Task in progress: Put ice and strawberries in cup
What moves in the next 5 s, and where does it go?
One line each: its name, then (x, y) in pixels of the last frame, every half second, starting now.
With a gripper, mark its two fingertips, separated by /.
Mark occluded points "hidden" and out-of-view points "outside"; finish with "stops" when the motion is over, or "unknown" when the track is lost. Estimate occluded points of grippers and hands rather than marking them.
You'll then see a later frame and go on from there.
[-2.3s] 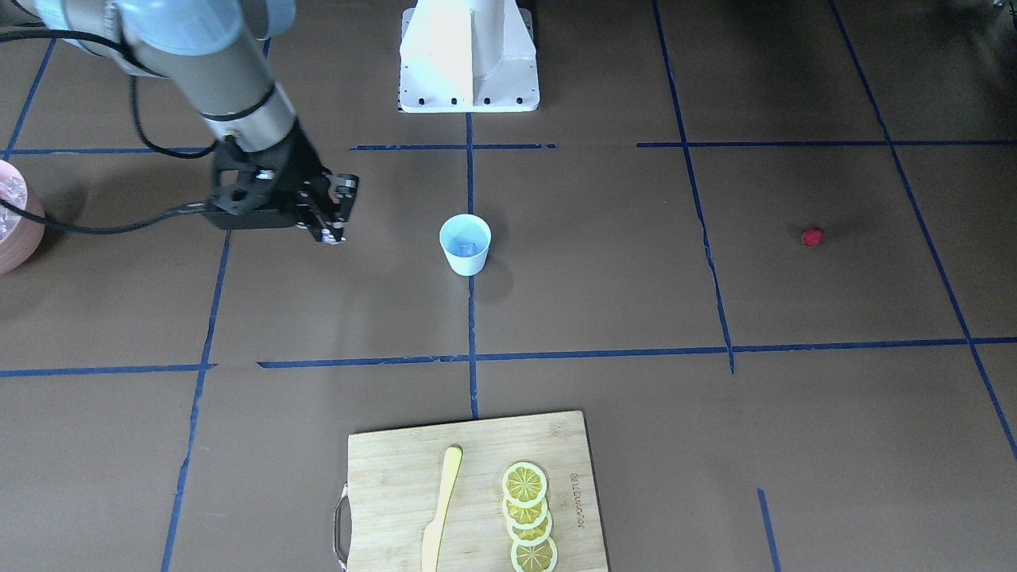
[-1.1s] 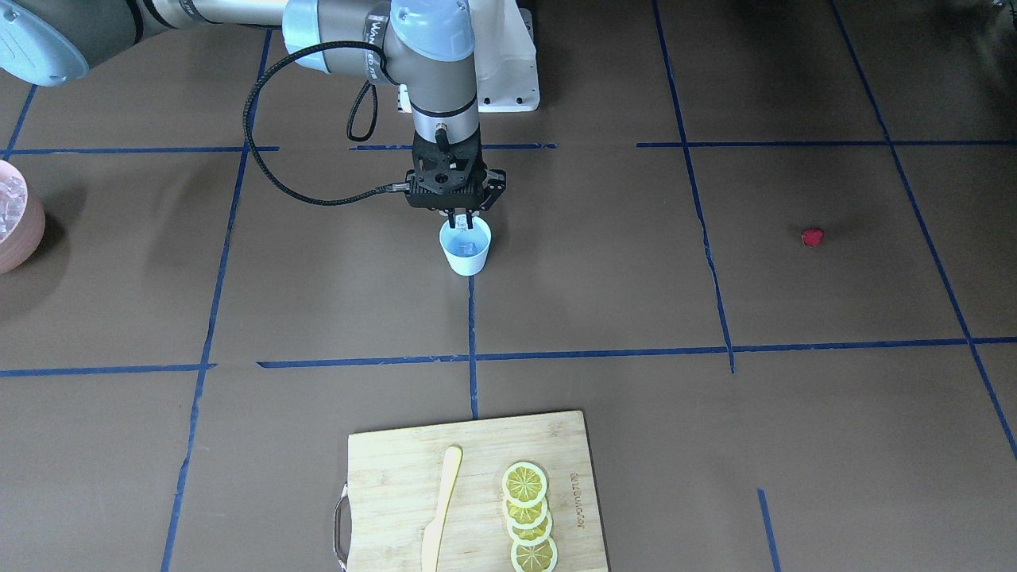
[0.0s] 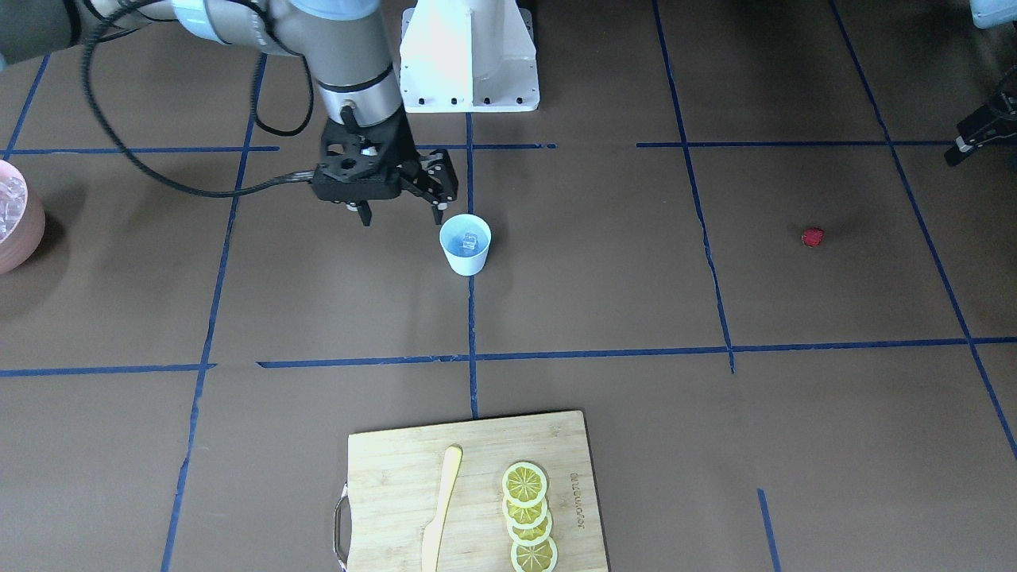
red strawberry: (812, 237) (812, 237) (812, 237) (812, 237) (812, 237) (813, 237) (813, 237) (813, 236) (808, 235) (710, 219) (613, 203)
robot's left gripper: outside/(967, 162) (963, 191)/(906, 191) (890, 233)/(839, 236) (859, 239)/(810, 243) (850, 237)/(801, 241) (846, 237)/(800, 242) (839, 240)/(805, 243) (831, 242)/(811, 244) (825, 238)/(809, 240) (775, 218)/(758, 223) (630, 199)/(611, 204)
robot's right gripper: (438, 224)/(373, 225) (262, 231)/(189, 238) (115, 238)/(34, 248) (58, 236)/outside (54, 236)/outside (55, 238)/outside (55, 237)/outside (59, 234)/outside (61, 231)/outside (7, 223)/outside outside

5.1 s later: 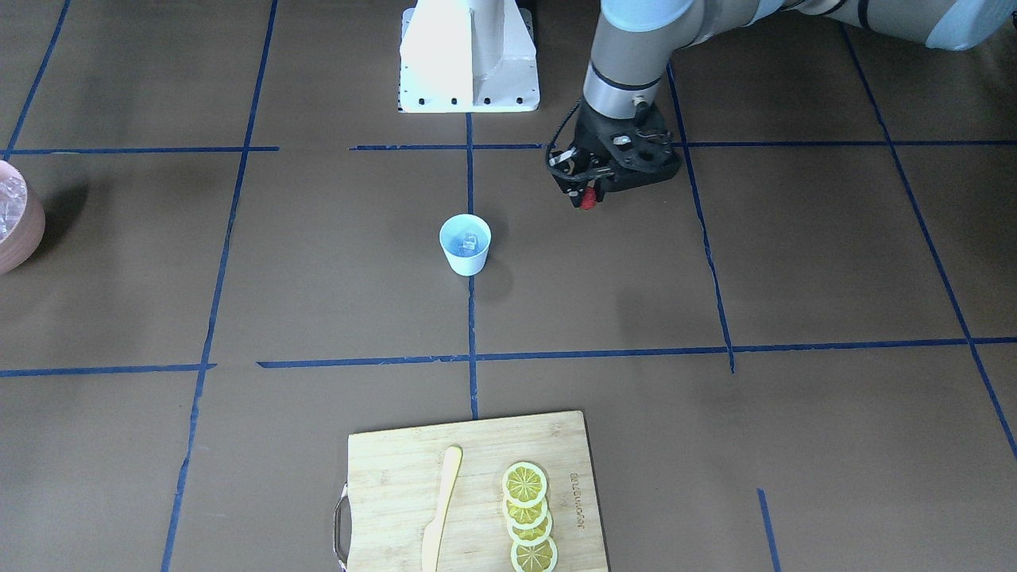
red strawberry: (588, 199) (524, 215) (478, 229) (476, 236) (474, 243) stops
robot's left gripper: (600, 201)/(580, 205) (523, 213)/(503, 217) (485, 232)/(466, 234) (480, 232)/(460, 235) (504, 219)/(445, 226) (606, 222)/(543, 226) (752, 234)/(683, 232) (913, 253)/(836, 246) outside/(988, 232) outside outside

